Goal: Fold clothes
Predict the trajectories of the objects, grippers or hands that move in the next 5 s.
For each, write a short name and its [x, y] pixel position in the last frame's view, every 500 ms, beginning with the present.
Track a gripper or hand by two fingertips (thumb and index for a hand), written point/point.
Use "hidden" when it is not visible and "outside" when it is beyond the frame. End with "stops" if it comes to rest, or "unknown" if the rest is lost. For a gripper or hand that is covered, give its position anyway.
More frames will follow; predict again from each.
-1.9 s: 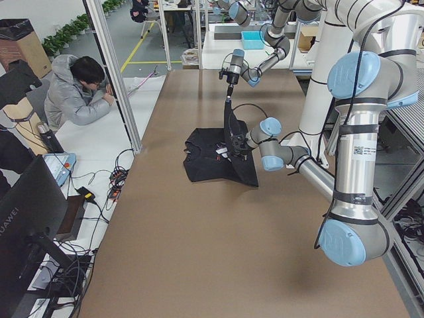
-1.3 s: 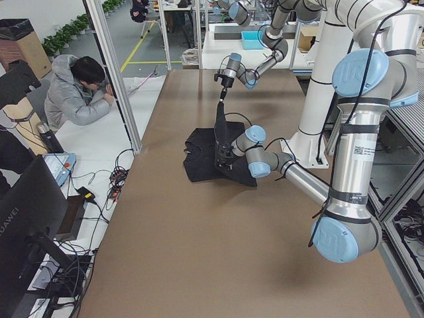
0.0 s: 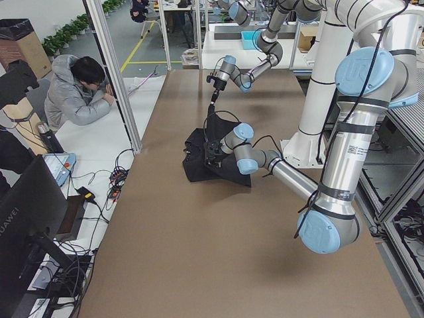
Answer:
left gripper: [212, 167]/[212, 167] [208, 169]/[208, 169] [205, 171]/[205, 171] [201, 173]/[201, 173] [201, 173]/[202, 171] [201, 172]/[203, 169] [201, 172]/[204, 167] [203, 169]/[205, 164] stops
right gripper: [212, 103]/[213, 103] [210, 103]/[211, 103] [209, 103]/[209, 103] [207, 103]/[208, 103] [206, 105]/[208, 103] [206, 106]/[208, 103] [206, 107]/[208, 103] [216, 113]/[217, 109] [228, 119]/[228, 115] [232, 120]/[232, 116] [234, 121]/[235, 118]

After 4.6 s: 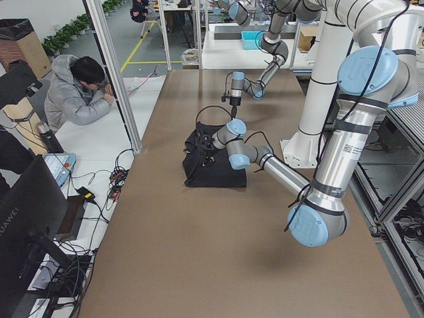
black t-shirt: [215, 156] [215, 156] [215, 156] [215, 156] [219, 156] [226, 155] [234, 154] stops
left gripper: [205, 166]/[207, 161] [205, 167]/[207, 161] [205, 167]/[207, 162] [205, 167]/[207, 162] [204, 167]/[206, 162] [204, 167]/[206, 162] [203, 168]/[205, 162] [204, 167]/[206, 161] [208, 167]/[210, 162] [220, 175]/[222, 169] [233, 182]/[234, 177]
right gripper: [233, 120]/[233, 116] [235, 122]/[235, 118] [237, 123]/[237, 120] [237, 122]/[238, 121] [243, 122]/[244, 121] [257, 122]/[257, 122] [270, 123]/[270, 122] [270, 123]/[270, 120] [265, 122]/[266, 118] [254, 118]/[255, 114] [244, 115]/[244, 111]

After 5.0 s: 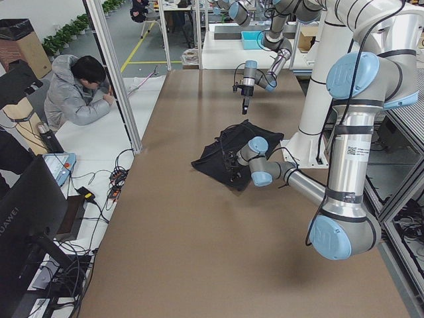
black t-shirt: [237, 155] [237, 155] [237, 155] [237, 155] [237, 154] [236, 154] [233, 152] [228, 151] [220, 150] [215, 149] [214, 150]
left gripper: [232, 182]/[233, 176] [240, 187]/[240, 182] [247, 193]/[246, 187] [247, 191]/[246, 187] [246, 189]/[246, 187] [241, 186]/[241, 185] [233, 182]/[233, 181] [216, 174]/[217, 173] [196, 164]/[196, 164] [180, 156]/[181, 155] [176, 153]/[178, 149]

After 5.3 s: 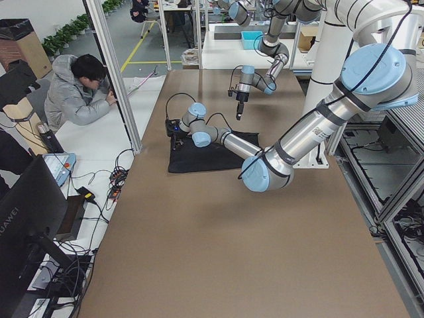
left gripper: [174, 150]/[176, 145] [183, 156]/[186, 151] [192, 161]/[194, 156] [192, 163]/[195, 158] stops
right gripper: [238, 120]/[238, 116] [228, 121]/[229, 117] [218, 123]/[219, 119] [202, 129]/[204, 125] [192, 133]/[194, 129] [188, 135]/[191, 130] [185, 137]/[187, 132] [183, 137]/[185, 134] [183, 137]/[184, 135] [182, 132]/[183, 130] [180, 128]/[182, 125]
hand on the left: [111, 93]/[116, 98] [112, 94]/[116, 99] [112, 95]/[116, 99] [112, 95]/[116, 99] [112, 95]/[116, 99] [112, 95]/[116, 99] [112, 95]/[116, 99] [112, 95]/[116, 99] [112, 95]/[116, 99] [109, 92]/[114, 95] [107, 90]/[112, 91]

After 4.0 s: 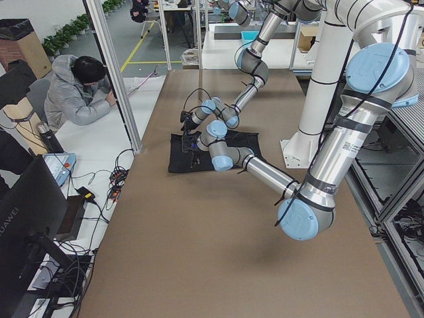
right gripper: [183, 136]/[184, 135] [181, 132]/[183, 130] [180, 128]/[182, 125] [180, 126]/[182, 122] [187, 131]/[189, 126] [191, 133]/[193, 128] [196, 134]/[198, 130] [199, 134]/[200, 130] [202, 133]/[203, 130] [205, 132]/[205, 130] [204, 129]/[205, 127]
hand on the left: [112, 95]/[116, 99] [109, 92]/[114, 95] [107, 90]/[112, 90] [105, 89]/[111, 88] [108, 91]/[113, 93] stops

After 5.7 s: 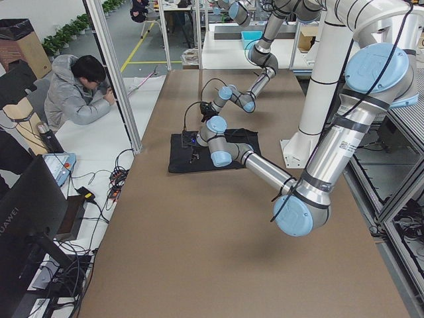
right gripper: [203, 125]/[204, 122] [206, 123]/[208, 120] [211, 124]/[213, 120] [217, 127]/[219, 123] [222, 128]/[224, 124] [225, 127]/[227, 123] [228, 126]/[230, 122] [231, 132]/[233, 128] [233, 137]/[236, 132] [234, 135]/[237, 132] [236, 133]/[237, 131]

